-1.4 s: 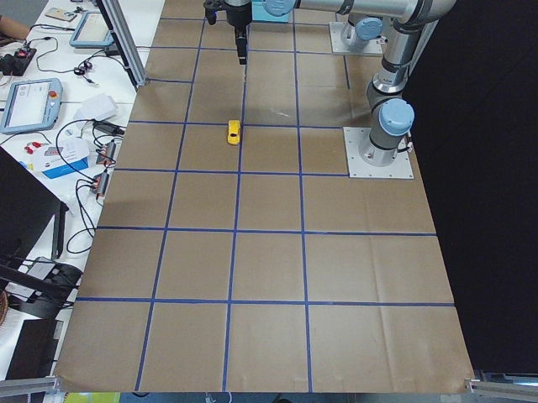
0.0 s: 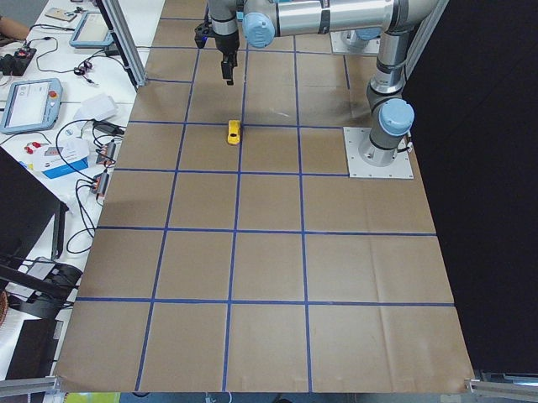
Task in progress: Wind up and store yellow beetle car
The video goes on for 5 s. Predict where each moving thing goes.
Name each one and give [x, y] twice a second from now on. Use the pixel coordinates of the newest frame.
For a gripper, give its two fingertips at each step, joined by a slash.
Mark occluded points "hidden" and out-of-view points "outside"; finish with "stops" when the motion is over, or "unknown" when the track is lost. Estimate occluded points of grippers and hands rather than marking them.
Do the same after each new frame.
robot's left gripper: [232, 84]/[235, 67] [224, 91]/[235, 76] [226, 97]/[241, 85] [222, 102]/[243, 97] [223, 109]/[245, 107] [222, 117]/[244, 115] [223, 123]/[244, 121] [224, 126]/[244, 125] [226, 129]/[242, 128] [227, 126]/[236, 125] [229, 117]/[238, 116]

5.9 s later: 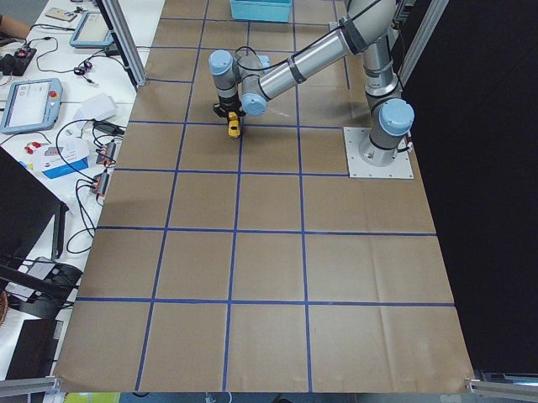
yellow toy beetle car: [234, 125] [233, 131] [232, 136] [231, 142] [231, 147] [230, 153] [230, 155] [230, 158] stops
robot's left gripper: [230, 122]/[239, 122] [231, 126]/[240, 125] [229, 133]/[238, 132] [228, 139]/[237, 138] [227, 144]/[237, 143] [227, 149]/[236, 149] [227, 152]/[236, 152] [226, 157]/[236, 157] [226, 160]/[236, 160] [227, 162]/[236, 162] [224, 164]/[239, 163]

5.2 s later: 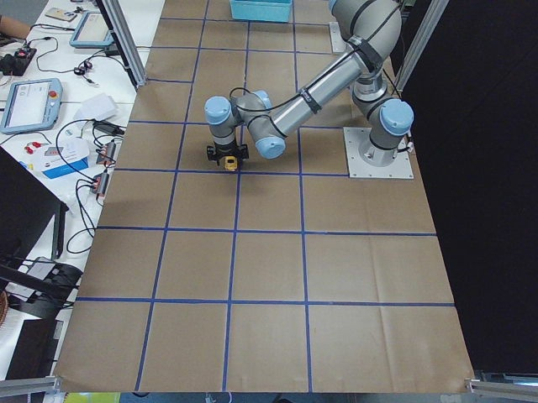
yellow toy beetle car: [230, 158] [232, 121] [234, 85] hidden hidden hidden hidden hidden [233, 23] stops
robot's left gripper: [222, 164]/[241, 163] [219, 163]/[242, 162] [218, 156]/[241, 154] [225, 124]/[248, 118] [235, 85]/[257, 75] [244, 72]/[262, 59] [261, 67]/[265, 50] [264, 54]/[265, 38] [262, 58]/[262, 41] stops
robot's right gripper: outside outside outside outside outside outside outside outside [244, 0]/outside [242, 5]/outside [240, 10]/[223, 9]

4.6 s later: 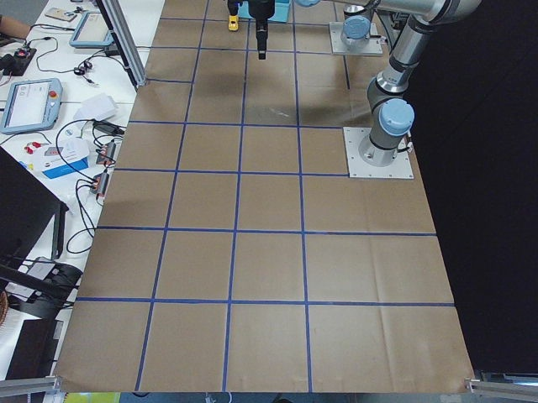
yellow toy beetle car: [233, 23] [233, 23] [232, 21] [231, 18] [230, 15] [224, 6] [219, 0] hidden hidden hidden hidden
robot's right gripper: [242, 6]/[226, 0] [239, 12]/[223, 11] [240, 18]/[226, 18] [243, 22]/[231, 23] [237, 17]/[229, 17] [228, 4]/[219, 3] outside outside outside [265, 2]/outside [265, 5]/outside

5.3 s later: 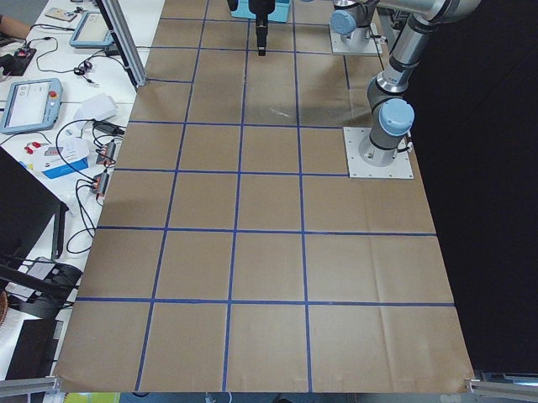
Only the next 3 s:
robot's right gripper: [264, 2]/outside outside outside outside outside stops

